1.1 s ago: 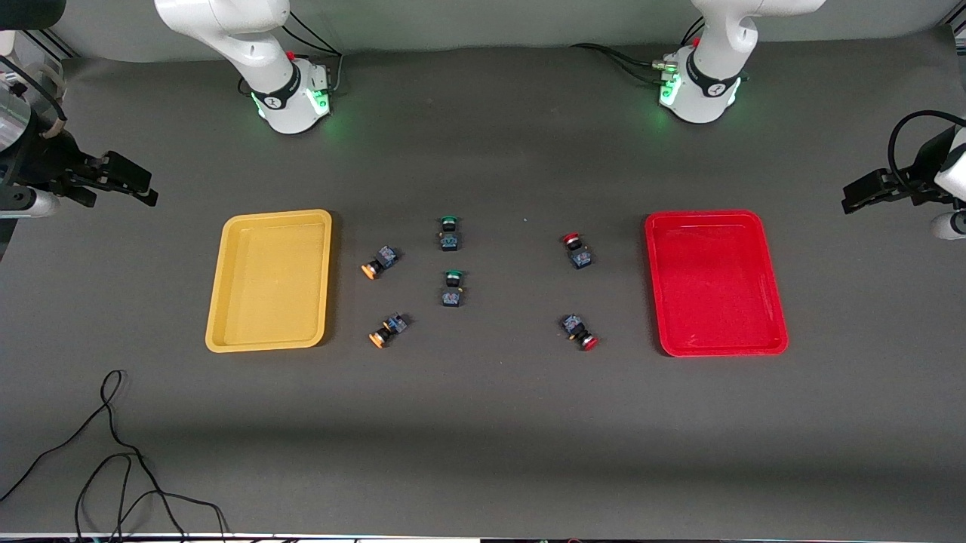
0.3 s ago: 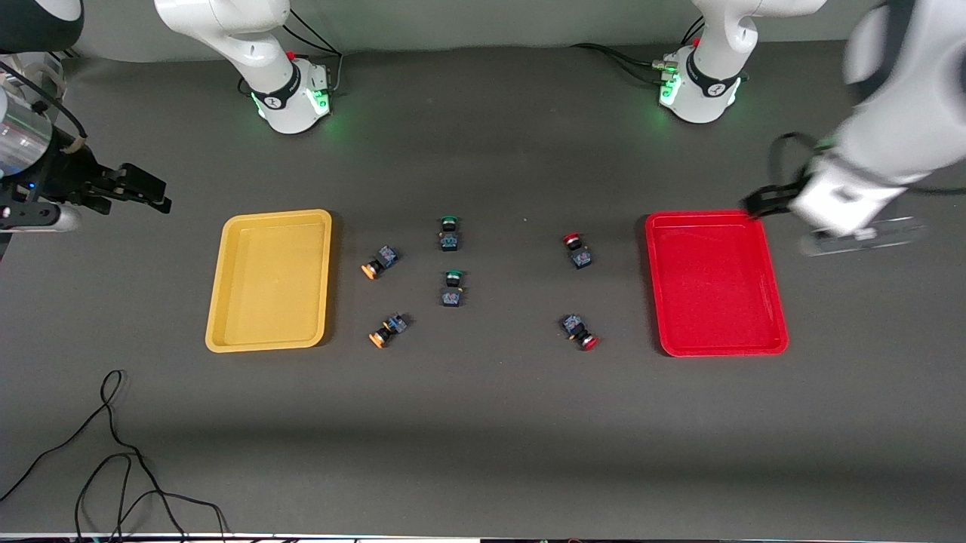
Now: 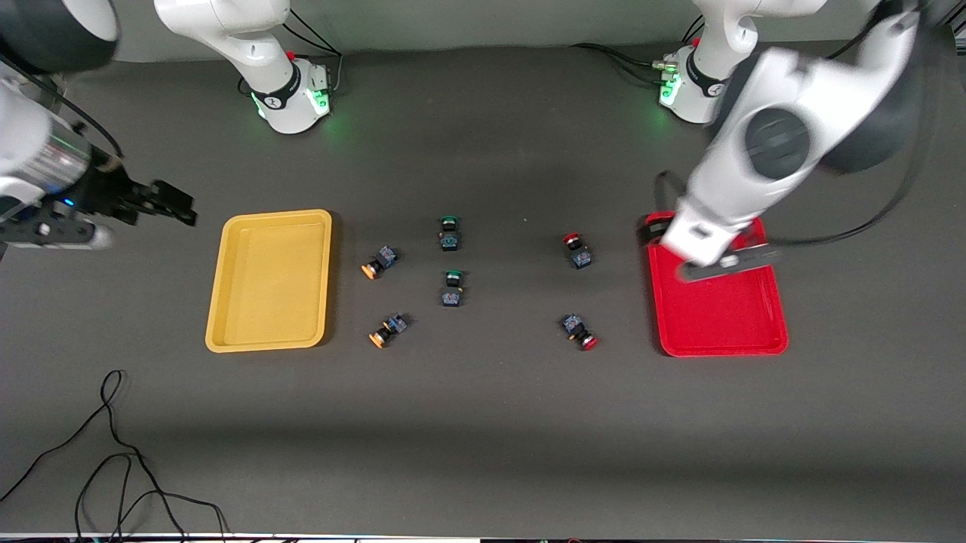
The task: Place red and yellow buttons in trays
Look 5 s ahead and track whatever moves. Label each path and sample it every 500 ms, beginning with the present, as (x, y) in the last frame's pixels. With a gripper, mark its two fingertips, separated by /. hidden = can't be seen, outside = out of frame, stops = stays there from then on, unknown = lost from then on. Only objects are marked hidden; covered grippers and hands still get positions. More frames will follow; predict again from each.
yellow push button: (380, 262) (380, 262) (380, 262) (380, 262) (376, 263) (327, 266) (256, 264) (258, 251) (263, 251) (269, 253) (273, 255)
red push button: (577, 250) (577, 250) (577, 250) hidden hidden hidden (723, 252) (703, 249) hidden hidden hidden
robot's left gripper: (655, 243)/(706, 231) (586, 272)/(629, 260) (578, 266)/(613, 251) (565, 259)/(595, 242) (567, 252)/(580, 245) (643, 248)/(657, 240) (720, 246)/(734, 240) (695, 244)/(711, 238) (701, 256)/(742, 240) (604, 303)/(648, 286) (571, 350)/(607, 331)
robot's right gripper: (142, 221)/(196, 222) (289, 260)/(330, 277) (362, 257)/(392, 280) (371, 252)/(398, 276) (378, 258)/(390, 270) (329, 263)/(343, 275) (241, 254)/(255, 266) (256, 244)/(268, 254) (266, 245)/(278, 256) (252, 254)/(278, 276) (308, 301)/(336, 329)

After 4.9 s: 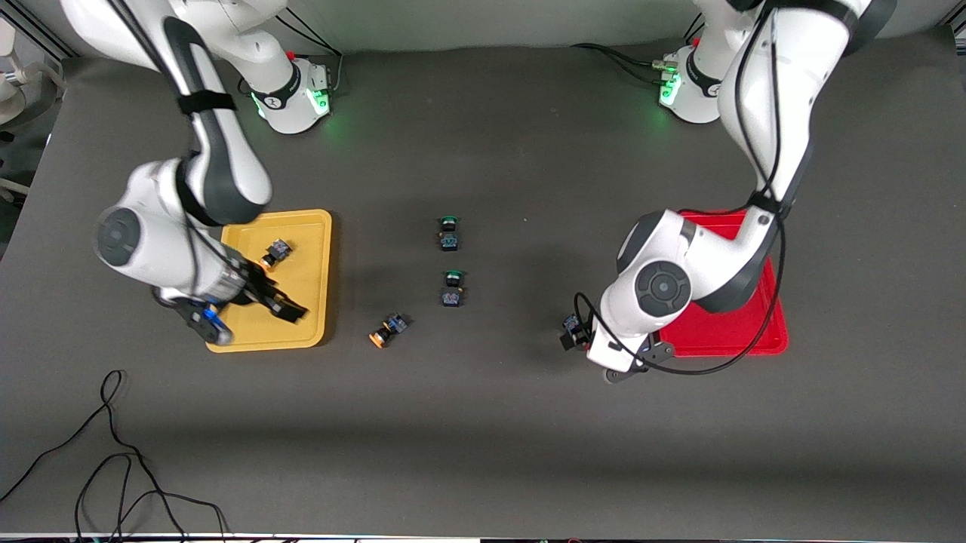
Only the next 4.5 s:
yellow push button: (388, 330) (388, 330) (388, 330) (354, 329) (300, 325) (290, 310) (281, 297) stops
red push button: (578, 332) (578, 332) (578, 332) (623, 310) (693, 277) (700, 286) (706, 294) stops
robot's left gripper: (575, 341)/(613, 323) (565, 351)/(597, 332) (568, 340)/(588, 328) (588, 334)/(604, 325) (689, 285)/(711, 276) (731, 282)/(750, 276) (697, 300)/(713, 295) (708, 302)/(747, 291) (745, 255)/(797, 243) (810, 235)/(871, 227)
robot's right gripper: (276, 288)/(305, 314) (362, 321)/(386, 351) (381, 320)/(402, 348) (391, 328)/(399, 338) (294, 318)/(304, 328) (277, 292)/(286, 299) (270, 288)/(291, 305) (203, 280)/(238, 296) (127, 221)/(174, 226) (114, 216)/(169, 215)

